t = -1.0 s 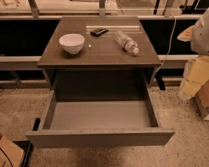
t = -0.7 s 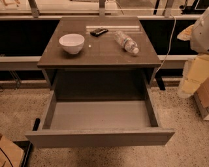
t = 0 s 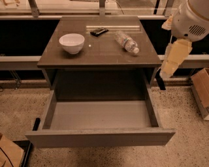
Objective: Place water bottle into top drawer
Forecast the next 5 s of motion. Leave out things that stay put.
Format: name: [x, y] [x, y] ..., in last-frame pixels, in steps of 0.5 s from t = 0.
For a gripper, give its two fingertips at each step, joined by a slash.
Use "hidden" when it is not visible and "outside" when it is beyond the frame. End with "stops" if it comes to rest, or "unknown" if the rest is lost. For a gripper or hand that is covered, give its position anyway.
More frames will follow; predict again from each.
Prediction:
robot gripper: [164, 76]/[163, 26] [161, 73]/[163, 24] [146, 61]/[159, 23] [133, 51]/[154, 23] [129, 50]/[150, 25] [125, 49]/[146, 27] [121, 47]/[142, 29] [118, 47]/[138, 31] [117, 49]/[135, 34] [121, 48]/[132, 38] [124, 47]/[133, 38]

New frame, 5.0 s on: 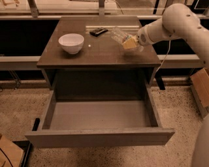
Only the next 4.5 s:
clear plastic water bottle: [126, 39] [127, 37] [126, 42] [122, 48] [119, 63] [118, 84] [117, 91] [115, 95] [112, 102] [109, 106]
robot gripper: [124, 47]/[133, 38] [127, 47]/[135, 35] [128, 53]/[134, 38] [125, 57]/[129, 42] [122, 72]/[125, 57] [123, 92]/[124, 77] [122, 99]/[122, 84] [120, 102]/[120, 87] [117, 109]/[117, 95] [114, 113]/[114, 100]

